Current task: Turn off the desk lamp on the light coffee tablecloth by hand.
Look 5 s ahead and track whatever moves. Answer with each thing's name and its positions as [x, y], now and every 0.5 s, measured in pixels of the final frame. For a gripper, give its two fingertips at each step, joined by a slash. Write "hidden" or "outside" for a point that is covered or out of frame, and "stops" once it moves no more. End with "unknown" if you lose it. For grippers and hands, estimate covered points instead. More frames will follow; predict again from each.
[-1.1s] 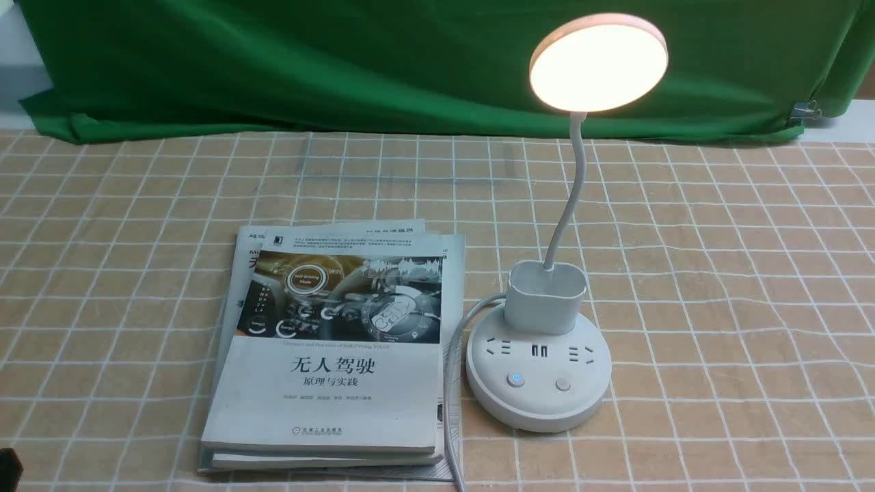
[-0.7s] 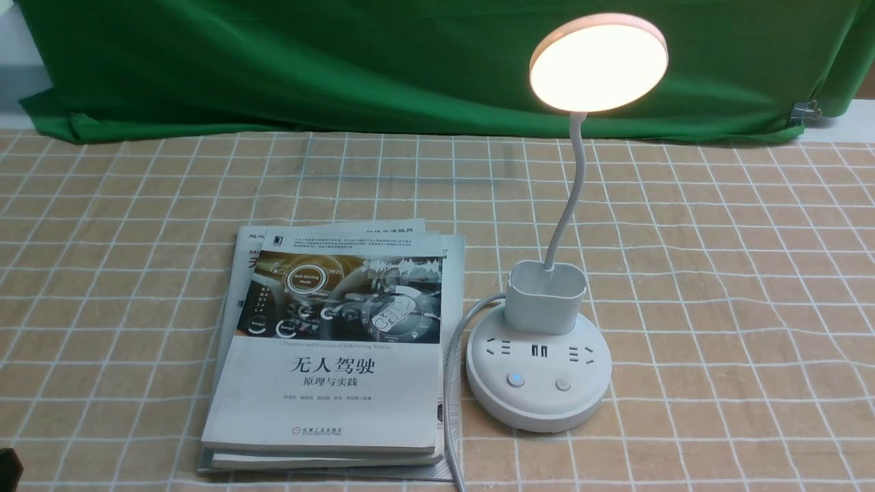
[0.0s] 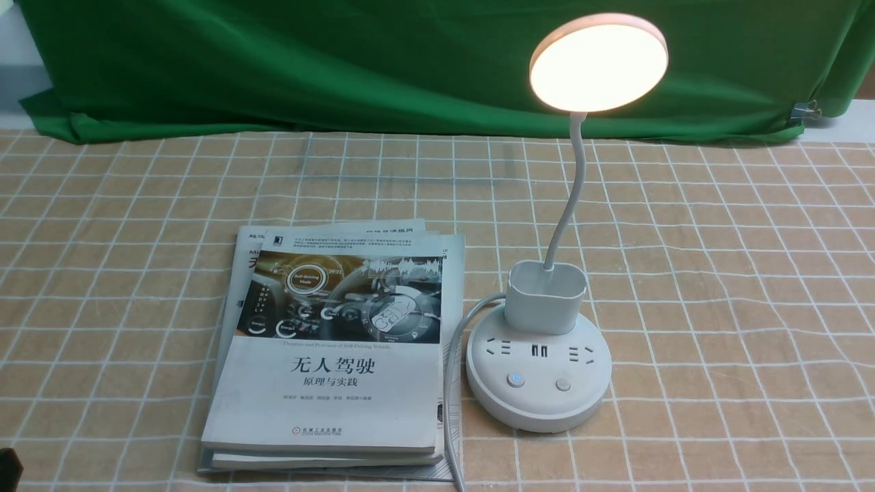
black robot gripper: outside outside outside [617, 414]/[608, 394] [536, 404]/[527, 385] [526, 381]/[516, 363] [521, 386]/[511, 369] [526, 373]/[516, 355] [530, 360]/[521, 341] [529, 359]/[520, 340] [520, 375]/[511, 356]

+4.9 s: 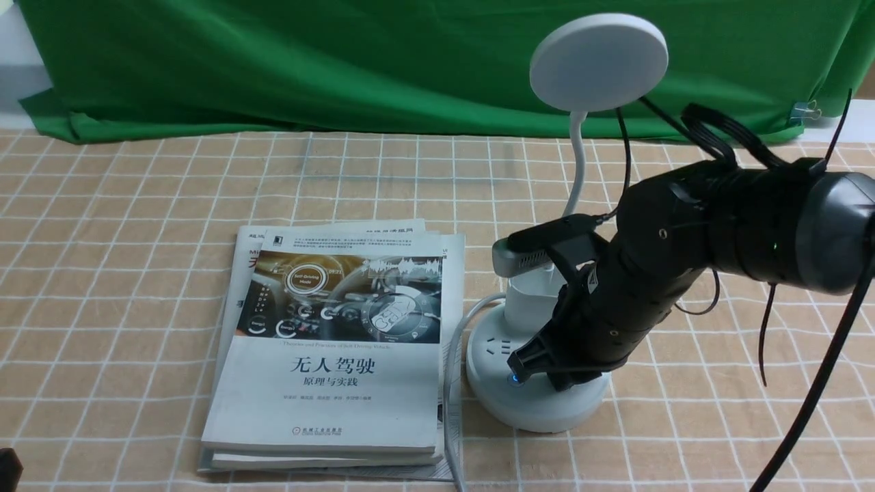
black robot gripper: [520, 380]/[510, 361] [527, 352]/[517, 333] [535, 357]/[525, 337] [605, 381]/[594, 354] [741, 411]/[713, 359] [798, 407]/[748, 332] outside outside outside outside outside

